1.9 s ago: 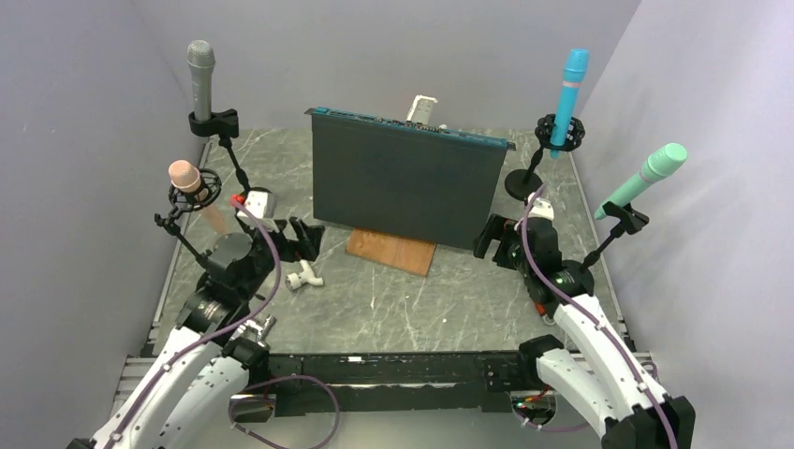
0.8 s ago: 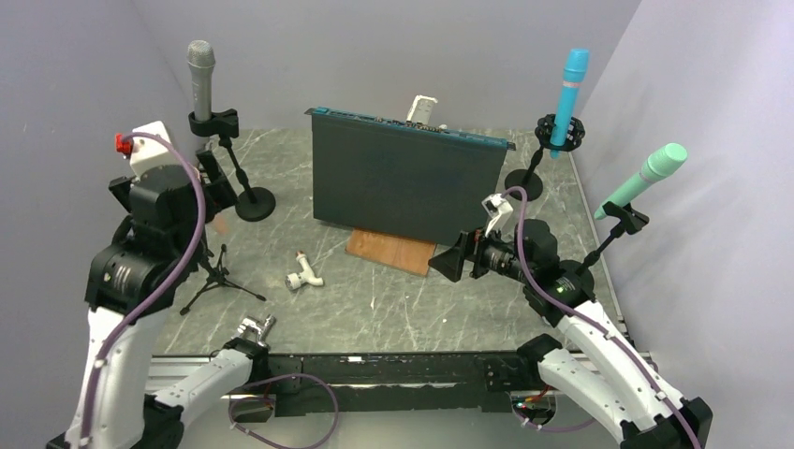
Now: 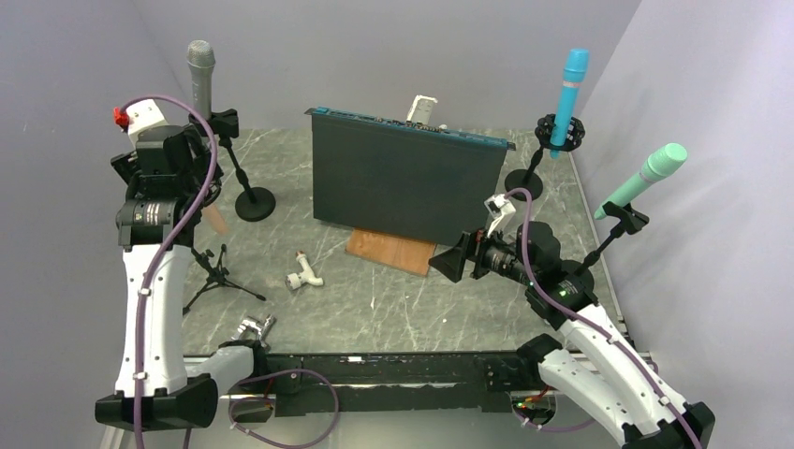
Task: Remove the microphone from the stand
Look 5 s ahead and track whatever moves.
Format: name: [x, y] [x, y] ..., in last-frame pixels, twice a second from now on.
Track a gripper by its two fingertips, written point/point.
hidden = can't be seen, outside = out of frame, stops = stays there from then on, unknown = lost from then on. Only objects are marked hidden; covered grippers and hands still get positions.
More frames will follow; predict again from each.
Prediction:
pink microphone: [200, 196] [200, 196] [194, 188] [180, 178] [134, 155] [113, 148] [295, 192] [365, 258] [378, 271] [383, 275] [386, 271]
robot's left gripper: [157, 182]/[199, 162] [167, 183]/[196, 167] [169, 179]/[192, 166] [148, 161]/[174, 149] [96, 138]/[128, 123] [55, 138]/[93, 122] [257, 157]/[275, 153] [341, 237]/[355, 227] [347, 266]/[355, 249] [349, 278]/[355, 261] [348, 276]/[359, 246]
robot's right gripper: [430, 260]/[453, 250] [434, 258]/[457, 249] [434, 258]/[458, 249] [434, 257]/[458, 249] [433, 258]/[457, 251] [431, 257]/[456, 251] [433, 256]/[458, 249] [448, 248]/[475, 243] [453, 252]/[481, 247] stops

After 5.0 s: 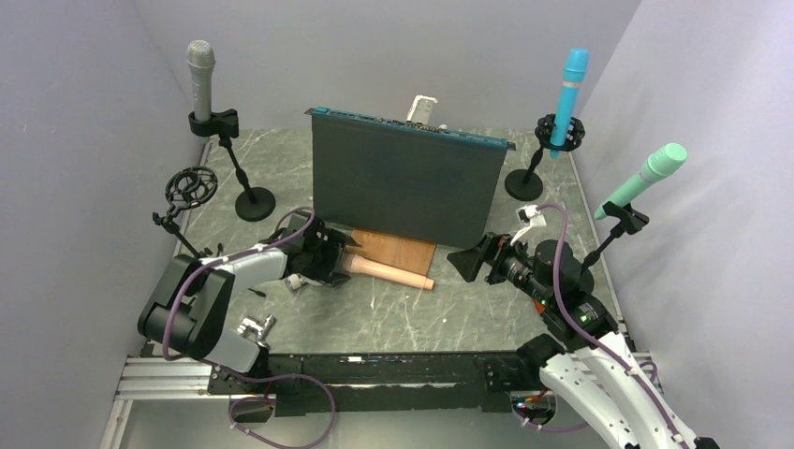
black tripod stand with ring mount: [198, 236] [198, 236] [198, 236] [198, 236] [198, 236] [198, 236] [198, 236] [200, 233] [207, 228] [216, 224] [248, 212]
robot's left gripper: [347, 276]/[358, 247] [328, 263]/[349, 235] [302, 238]/[333, 228] [215, 217]/[259, 206] [184, 244]/[228, 227] [174, 256]/[211, 229] [172, 256]/[207, 232] [173, 234]/[190, 224] [191, 223]/[194, 222] [194, 212]/[197, 210] [242, 204]/[245, 203]
robot's right gripper: [449, 255]/[476, 252] [442, 255]/[469, 252] [434, 256]/[460, 252] [430, 262]/[454, 255] [428, 264]/[451, 256] [427, 264]/[450, 257] [430, 265]/[453, 257] [432, 266]/[455, 258] [431, 267]/[454, 259] [427, 269]/[451, 261] [407, 277]/[430, 267]

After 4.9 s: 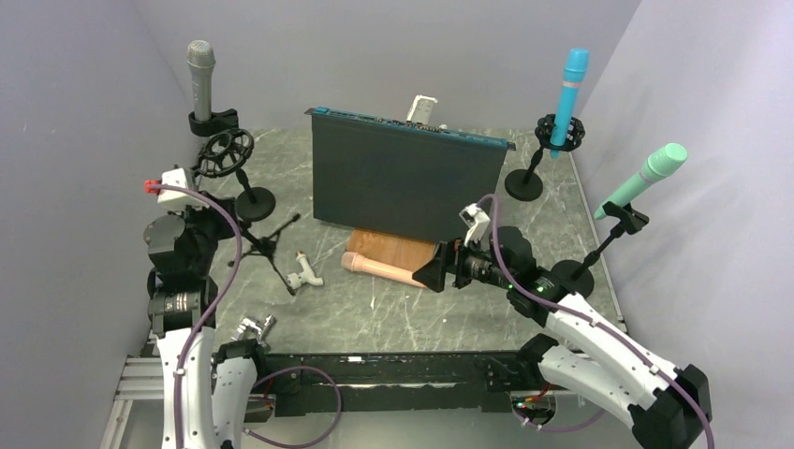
black tripod stand with ring mount: [242, 208] [292, 244] [309, 253] stops
robot's left gripper: [230, 198]/[233, 198] [301, 235]/[304, 235] [312, 245]/[315, 244] [315, 241]/[317, 241] [316, 244]/[319, 244] [317, 246]/[319, 246] [316, 247]/[318, 247] [315, 247]/[318, 246] [316, 243]/[319, 243] stops
robot's right gripper: [413, 275]/[436, 266] [344, 282]/[366, 265] [317, 280]/[335, 267] [316, 275]/[329, 268] [313, 271]/[322, 265] [315, 272]/[320, 266] [312, 277]/[312, 268] [312, 276]/[310, 268] [330, 281]/[347, 237] [314, 254]/[339, 246] [311, 264]/[329, 259]

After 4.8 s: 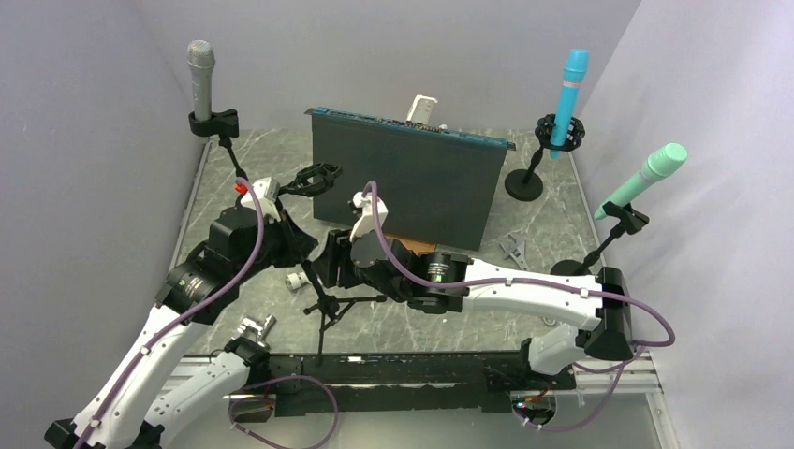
black tripod stand with ring mount: [310, 253] [310, 252] [309, 253] [307, 254] [292, 239] [221, 213] [198, 214] [198, 220] [195, 226] [188, 235] [186, 236]
robot's left gripper: [314, 240]/[316, 240] [314, 240]/[316, 240] [313, 239]/[315, 238] [309, 243]/[312, 243] [290, 224]/[293, 224] [198, 199]/[201, 198] [174, 222]/[176, 220] [163, 224]/[183, 207] [158, 232]/[187, 201] [177, 200]/[211, 177] [182, 122]/[221, 112]
robot's right gripper: [314, 262]/[334, 257] [309, 269]/[318, 266] [308, 271]/[314, 264] [304, 279]/[310, 261] [359, 284]/[378, 242] [405, 277]/[430, 243] [405, 279]/[430, 246] [388, 284]/[413, 250] [376, 287]/[398, 251] [374, 286]/[397, 250] [405, 278]/[429, 245]

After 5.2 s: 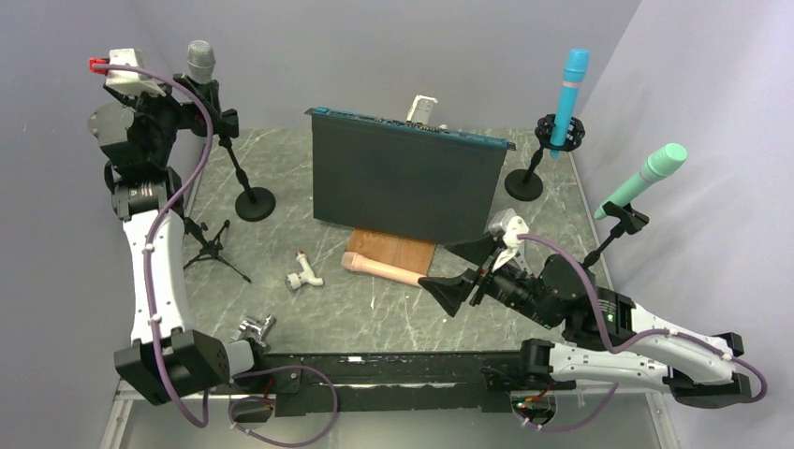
grey microphone: [201, 87] [201, 87] [199, 89] [214, 110] [224, 127] [233, 139] [239, 143] [240, 149] stops
black round-base stand with clip: [236, 165] [236, 165] [247, 166] [263, 192] [258, 202] [262, 208] stops
robot's left gripper: [171, 84]/[215, 81] [192, 86]/[226, 87] [201, 87]/[216, 87] [215, 109]/[231, 109] [222, 125]/[239, 127] [236, 134]/[252, 139] [241, 139]/[257, 145] [243, 143]/[258, 149] stops
robot's right gripper: [420, 277]/[445, 245] [435, 271]/[463, 243] [407, 273]/[438, 243] [378, 274]/[408, 245] [362, 278]/[390, 249] [340, 249]/[365, 218] [307, 228]/[317, 189] [282, 206]/[288, 165] [267, 198]/[273, 159] [263, 194]/[266, 167] [261, 181]/[263, 170]

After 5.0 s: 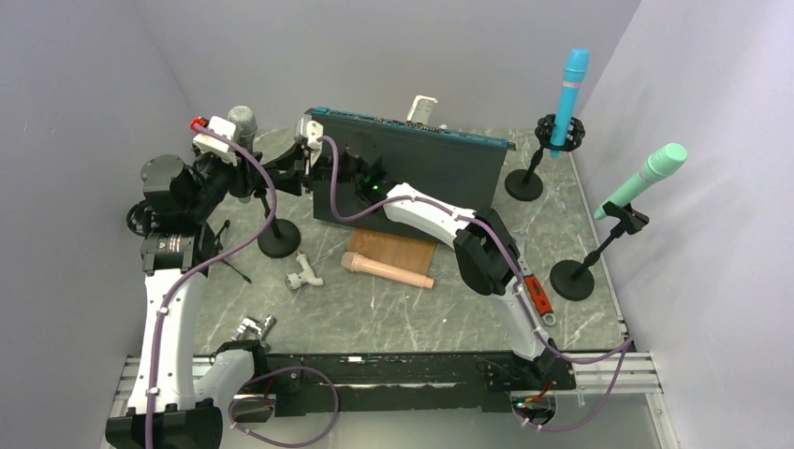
grey microphone: [243, 150] [217, 113] [188, 135] [225, 203] [278, 250] [349, 293] [367, 296] stops
robot's left gripper: [246, 146]/[261, 152] [220, 106]/[238, 112] [192, 124]/[213, 128] [226, 195]/[241, 192] [289, 251]/[296, 244] [355, 288]/[363, 279] [361, 295]/[365, 284] [368, 297]/[378, 272] [358, 278]/[374, 258] [270, 186]/[303, 176] [228, 180]/[247, 157]
robot's right gripper: [261, 182]/[263, 170] [259, 180]/[262, 164] [257, 172]/[263, 155] [260, 179]/[278, 148] [342, 189]/[371, 158] [426, 254]/[455, 229] [449, 268]/[479, 244] [453, 272]/[482, 249] [447, 273]/[476, 252] [440, 272]/[470, 250] [438, 270]/[468, 249]

